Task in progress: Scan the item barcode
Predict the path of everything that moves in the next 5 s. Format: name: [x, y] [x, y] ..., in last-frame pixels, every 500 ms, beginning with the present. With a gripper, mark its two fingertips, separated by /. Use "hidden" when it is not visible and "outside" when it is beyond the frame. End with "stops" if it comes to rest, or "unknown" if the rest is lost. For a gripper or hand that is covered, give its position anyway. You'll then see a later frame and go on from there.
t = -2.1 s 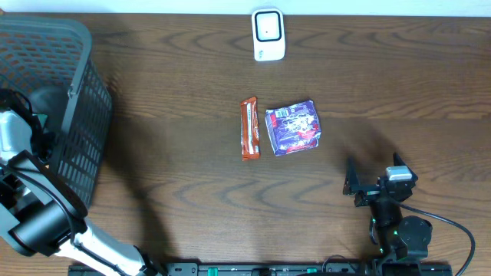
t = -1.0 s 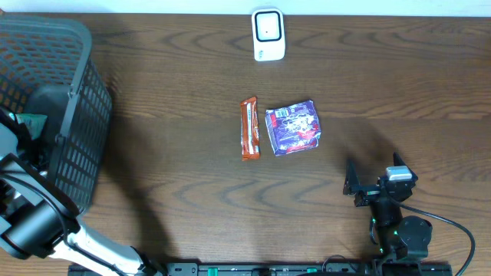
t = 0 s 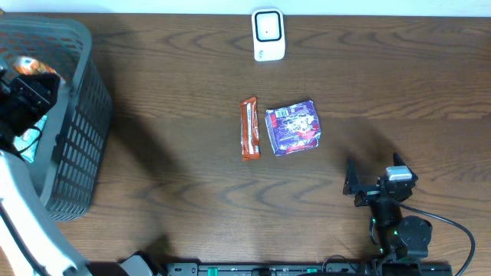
small orange packet: [37, 71] [140, 54] [225, 76] [259, 108] [258, 116] stops
left gripper: [40, 74]/[55, 77] [144, 61]/[152, 67] [226, 80]/[232, 89] [259, 106]/[263, 115] [260, 96]/[259, 116] [217, 92]/[214, 125] [185, 104]/[188, 139] [156, 105]/[166, 139] [124, 97]/[142, 129] [107, 80]/[129, 109] [63, 52]/[88, 78]

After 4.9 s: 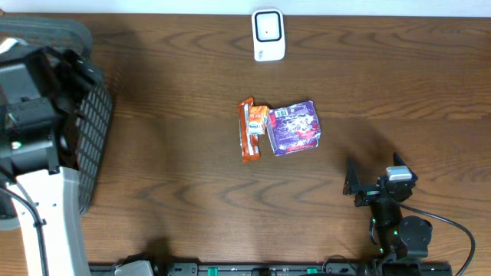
teal packet: hidden [24, 136] [24, 136] [24, 136] [24, 136] [24, 136] [24, 136] [24, 136] [24, 136] [21, 125] [14, 98]
left gripper: [77, 54]/[101, 78] [6, 48]/[34, 75] [0, 107]/[15, 126] [11, 109]/[27, 125] [22, 111]/[40, 123] [29, 115]/[46, 126] [34, 121]/[50, 133] [36, 128]/[51, 139] [34, 134]/[48, 142] [29, 129]/[43, 135] [20, 107]/[34, 113]

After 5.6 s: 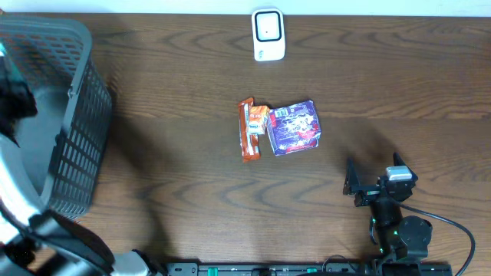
teal packet: [6, 65] [37, 22] [124, 46] [226, 88] [247, 106] [249, 118] [249, 124] stops
left gripper: [9, 80]/[23, 86] [36, 31]/[50, 32] [124, 52]/[134, 58] [226, 89]/[233, 104] [250, 104]/[255, 120] [254, 113]/[256, 129] [257, 114]/[257, 134] [251, 106]/[250, 131] [239, 109]/[239, 139] [236, 114]/[236, 144] [236, 114]/[236, 144]
right gripper: [350, 159]/[396, 153] [350, 159]/[396, 153] [350, 159]/[396, 153] [350, 159]/[396, 153] [350, 159]/[396, 153] [350, 159]/[396, 153] [350, 159]/[396, 153] [350, 159]/[396, 153] [350, 159]/[396, 153] [346, 161]/[390, 154] [329, 170]/[361, 159]

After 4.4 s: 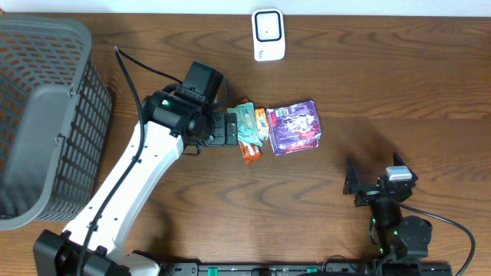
purple and pink square pack: [293, 127] [293, 127] [293, 127] [293, 127] [293, 127] [293, 127] [293, 127] [293, 127] [293, 128] [299, 129] [330, 132]
right gripper: [350, 159]/[396, 153] [333, 169]/[367, 158] [326, 178]/[351, 157] [334, 176]/[363, 147] [329, 152]/[366, 129] [309, 130]/[336, 120] [302, 123]/[312, 126] [304, 119]/[312, 123] [299, 121]/[307, 124] [303, 126]/[311, 128] [332, 127]/[336, 130]

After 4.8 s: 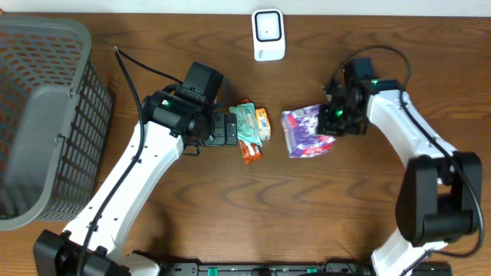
small orange packet: [263, 124] [265, 123] [279, 121] [279, 121] [276, 120] stops
teal packet: [246, 124] [249, 124] [260, 123] stops
purple and pink square pack: [308, 131] [364, 133] [350, 133] [327, 127] [307, 126] [305, 125] [305, 125] [305, 125] [305, 125] [305, 125] [302, 113]
right gripper: [318, 126]/[321, 129] [353, 129]/[357, 131] [334, 132]/[340, 133] [299, 133]/[310, 133] [271, 117]/[283, 120] [298, 100]/[308, 106] [319, 104]/[330, 109] [318, 118]/[333, 121] [312, 122]/[325, 126] [309, 127]/[320, 130] [309, 119]/[315, 121]

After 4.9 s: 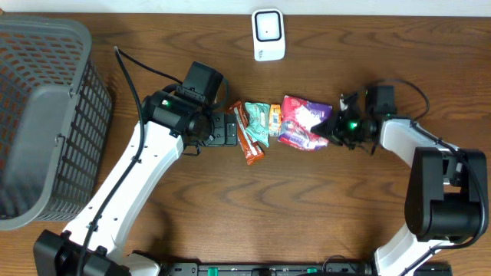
purple and pink square pack: [305, 123] [294, 70] [284, 27] [281, 27] [310, 33] [381, 70] [423, 91] stops
right gripper: [311, 129]/[317, 131] [300, 78]/[306, 82] [290, 37]/[295, 43] [285, 36]/[290, 42] [315, 42]/[321, 48] [386, 70]/[395, 83] [433, 78]/[447, 105] [419, 57]/[435, 81] [334, 66]/[350, 70] [273, 96]/[283, 82] [272, 107]/[280, 94]

